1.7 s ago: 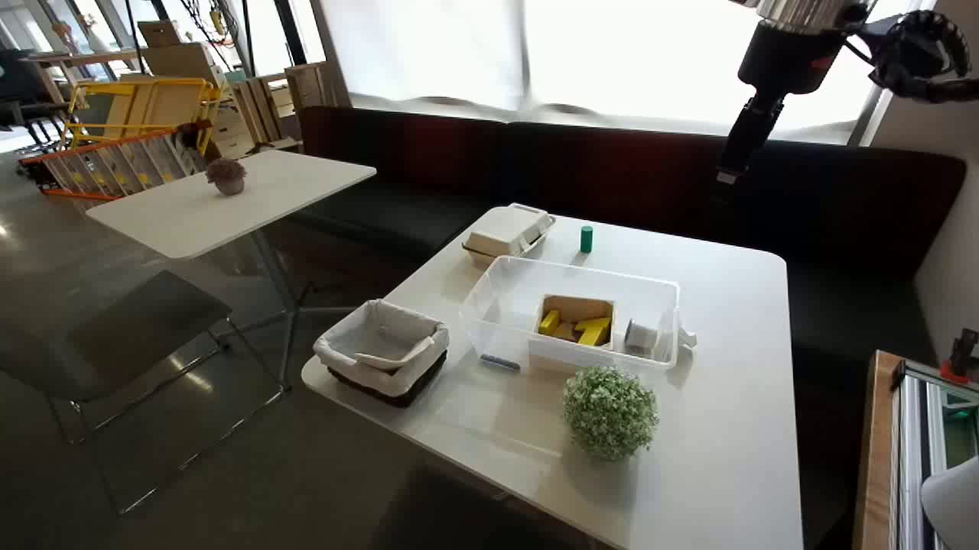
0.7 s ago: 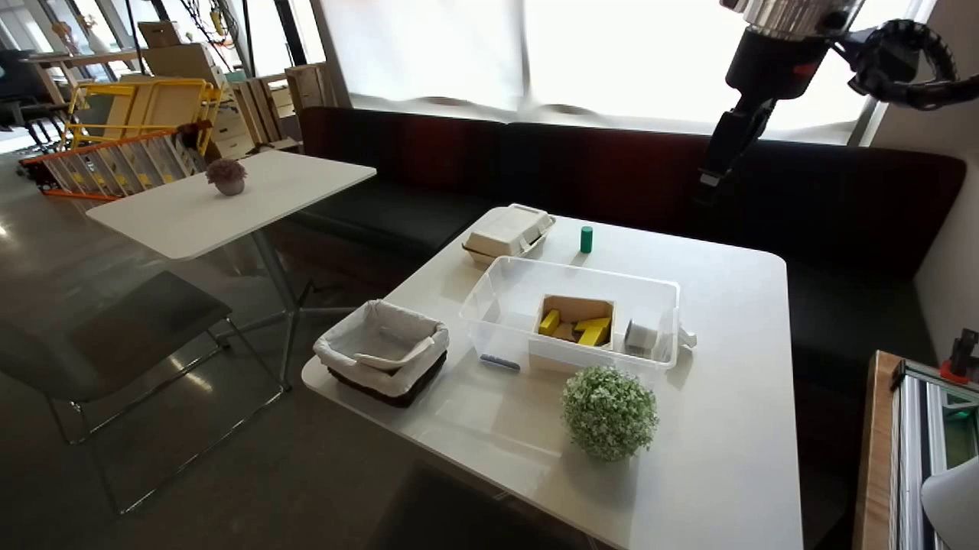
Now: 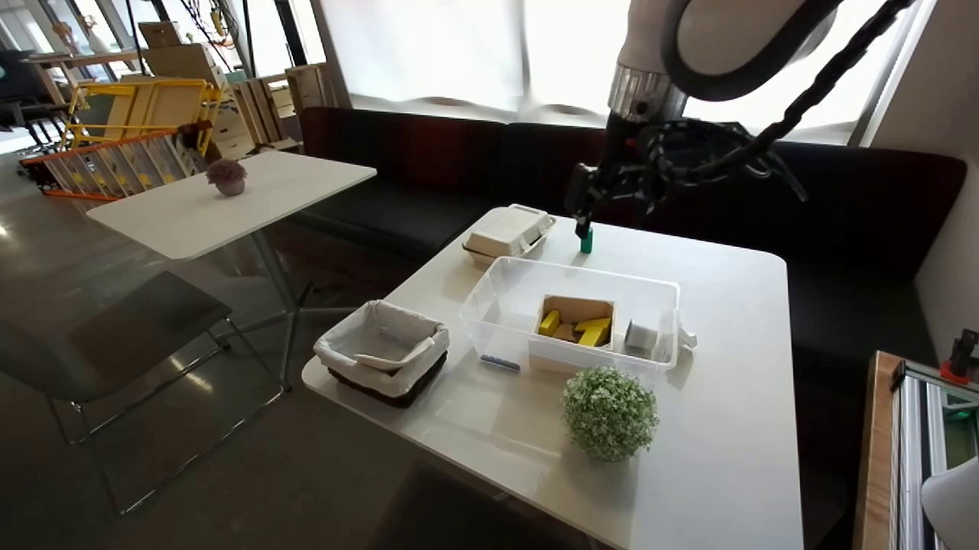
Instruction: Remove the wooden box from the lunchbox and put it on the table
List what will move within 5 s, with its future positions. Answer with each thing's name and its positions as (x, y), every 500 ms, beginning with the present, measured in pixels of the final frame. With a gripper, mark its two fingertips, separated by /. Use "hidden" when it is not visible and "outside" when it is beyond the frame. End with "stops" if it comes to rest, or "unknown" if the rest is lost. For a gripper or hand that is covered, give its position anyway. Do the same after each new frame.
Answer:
wooden box with yellow blocks: (574, 332) (574, 332) (574, 332) (574, 332) (574, 332) (569, 333) (566, 332) (571, 318) (585, 294) (617, 247) (621, 243)
gripper: (633, 225)/(584, 235) (590, 263)/(540, 262) (590, 256)/(539, 255) (586, 275)/(537, 275) (568, 292)/(521, 292) (543, 311)/(514, 311) (527, 318)/(521, 318) (526, 317)/(522, 317) (538, 279)/(535, 280) (567, 235)/(563, 236) (568, 235)/(564, 236)

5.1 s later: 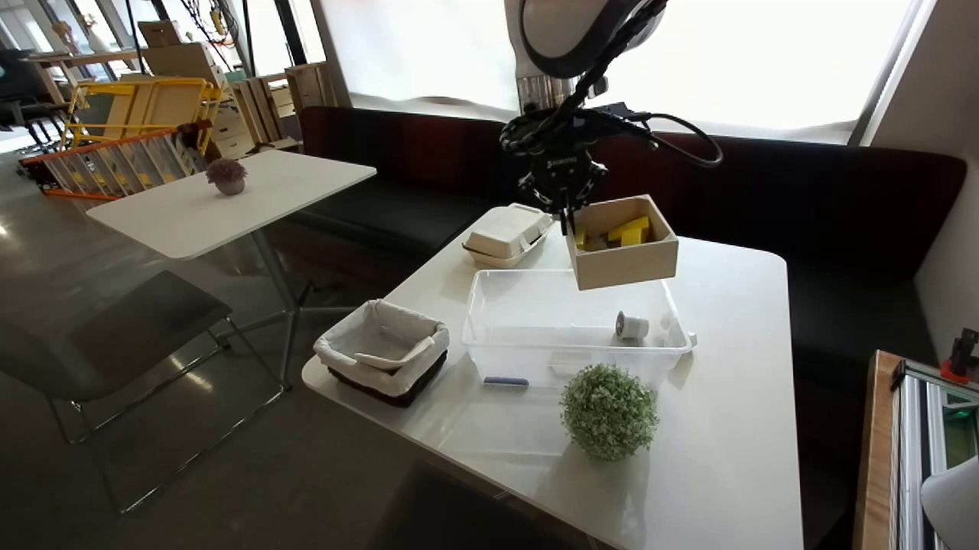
wooden box with yellow blocks: (621, 243) (644, 184) (645, 172) (642, 159) (631, 156) (620, 169) (622, 180) (624, 191) (626, 203) (627, 217) (628, 222)
gripper: (571, 231)/(568, 232) (600, 172)/(596, 173) (603, 162)/(599, 163) (605, 144)/(601, 145) (601, 141)/(598, 141) (597, 148)/(595, 147) (601, 155)/(599, 154) (607, 168)/(605, 168) (613, 186)/(611, 185) (615, 199)/(613, 198) (616, 207)/(614, 206)

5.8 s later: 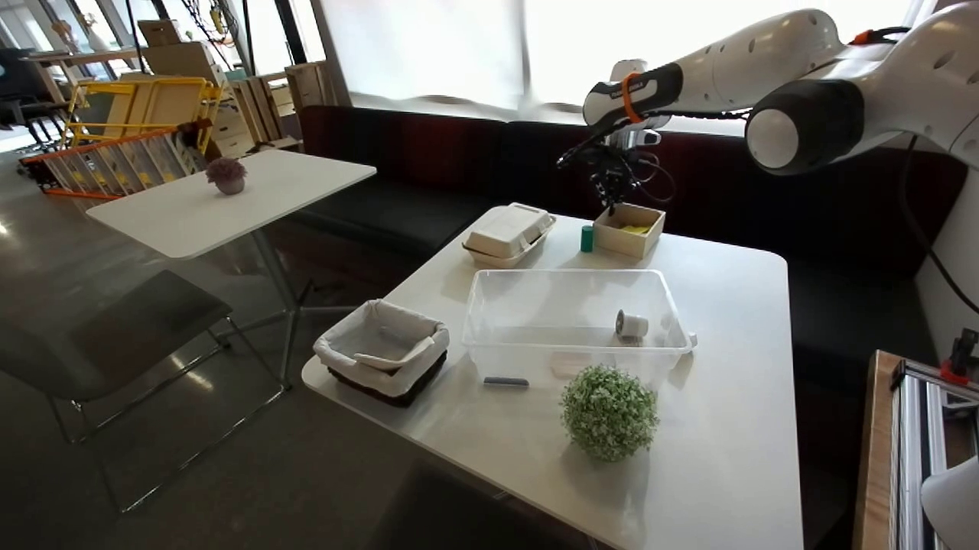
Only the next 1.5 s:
gripper: (612, 215)/(610, 215) (613, 218)/(610, 217) (615, 218)/(607, 216) (625, 187)/(595, 187)

